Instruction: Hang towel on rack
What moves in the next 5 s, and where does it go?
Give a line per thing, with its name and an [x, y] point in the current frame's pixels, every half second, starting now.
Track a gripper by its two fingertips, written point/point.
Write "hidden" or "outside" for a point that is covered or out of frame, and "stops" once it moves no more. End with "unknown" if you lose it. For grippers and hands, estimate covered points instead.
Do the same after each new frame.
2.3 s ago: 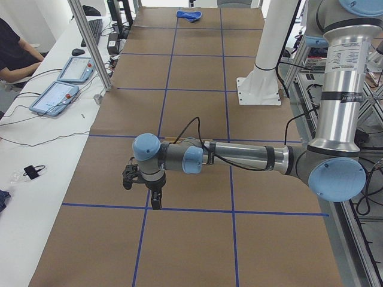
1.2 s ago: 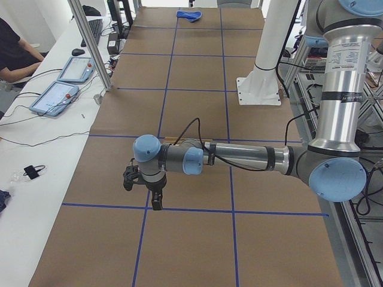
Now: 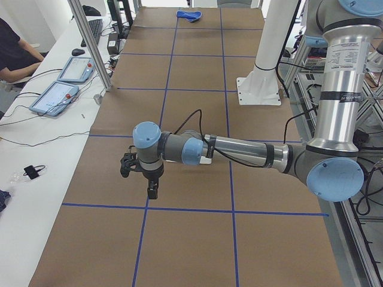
blue and grey towel: [189, 16] [189, 16] [189, 16] [189, 16] [189, 16] [189, 16] [189, 16] [188, 16] [179, 17] [167, 19] [166, 26]
robot's left gripper: [155, 197]/[158, 177] [156, 197]/[158, 177] [157, 196]/[159, 176] [157, 193]/[159, 173] [157, 191]/[159, 171] [156, 190]/[158, 170] [156, 188]/[158, 168] [156, 184]/[158, 165] [156, 177]/[158, 157] [147, 157]/[146, 138] [146, 126]/[142, 109]
robot's right gripper: [189, 6]/[190, 1] [190, 6]/[191, 1] [191, 10]/[191, 5] [192, 16]/[190, 11] [194, 21]/[191, 16] [195, 22]/[192, 17] [195, 21]/[194, 19] [190, 19]/[190, 19] [178, 12]/[178, 12] [166, 6]/[166, 6] [165, 9]/[165, 9]

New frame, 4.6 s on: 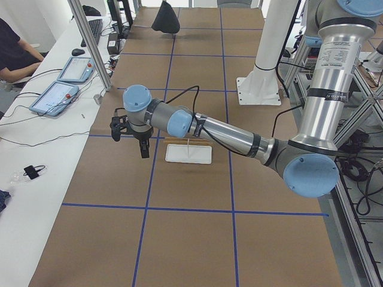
blue and grey towel: [166, 20] [166, 27] [176, 38] [186, 49] [195, 58] [195, 61] [196, 64] stops
robot's left gripper: [146, 154]/[145, 135] [147, 122]/[143, 105] [161, 92]/[155, 78] [169, 80]/[163, 66] [177, 71]/[172, 58] [180, 65]/[175, 53] [182, 62]/[177, 49] [186, 63]/[181, 51] [187, 64]/[183, 53] [185, 60]/[185, 60] [185, 60]/[185, 59]
robot's right gripper: [165, 6]/[165, 6] [165, 9]/[165, 9] [173, 19]/[173, 19] [189, 37]/[189, 37] [197, 45]/[197, 45] [198, 44]/[198, 44] stops

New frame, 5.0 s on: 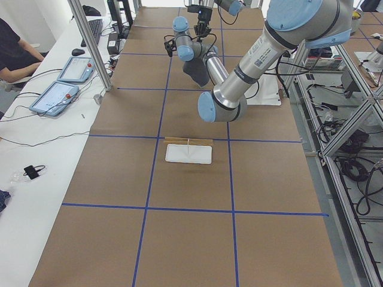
blue and grey towel: [197, 65] [197, 65] [198, 65] [198, 66] [196, 64] [189, 66] [186, 79] [183, 96] [181, 112] [181, 126] [182, 138]
robot's left gripper: [185, 60]/[185, 59] [186, 64]/[182, 53] [188, 65]/[184, 54] [190, 67]/[186, 56] [189, 65]/[187, 62] [183, 62]/[183, 62] [173, 61]/[173, 60] [171, 74]/[171, 74] [172, 95]/[172, 94] [178, 123]/[178, 123] [182, 144]/[182, 144]
robot's right gripper: [200, 46]/[200, 45] [200, 46]/[200, 46] [200, 46]/[200, 46] [200, 46]/[200, 46] [201, 46]/[200, 46] [201, 44]/[201, 44] [204, 36]/[198, 34] [194, 23]/[190, 17] [185, 13]/[184, 7] [181, 8]/[182, 2] [181, 6]/[182, 1]

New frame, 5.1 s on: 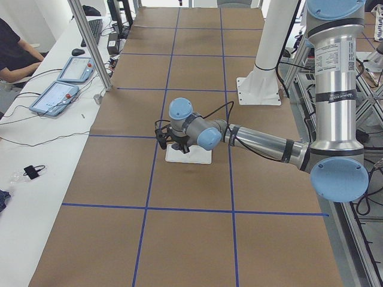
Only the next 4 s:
robot's left gripper: [182, 148]/[181, 148] [180, 156]/[178, 149] [174, 155]/[169, 139] [163, 159]/[160, 141] [156, 182]/[159, 162] [160, 196]/[167, 176] [158, 210]/[165, 189] [155, 211]/[162, 190] [154, 209]/[160, 189]
robot's right gripper: [181, 6]/[183, 1] [182, 6]/[184, 1] [182, 7]/[184, 1] [183, 7]/[185, 2] [186, 5]/[188, 0] [190, 1]/outside [193, 1]/outside stops

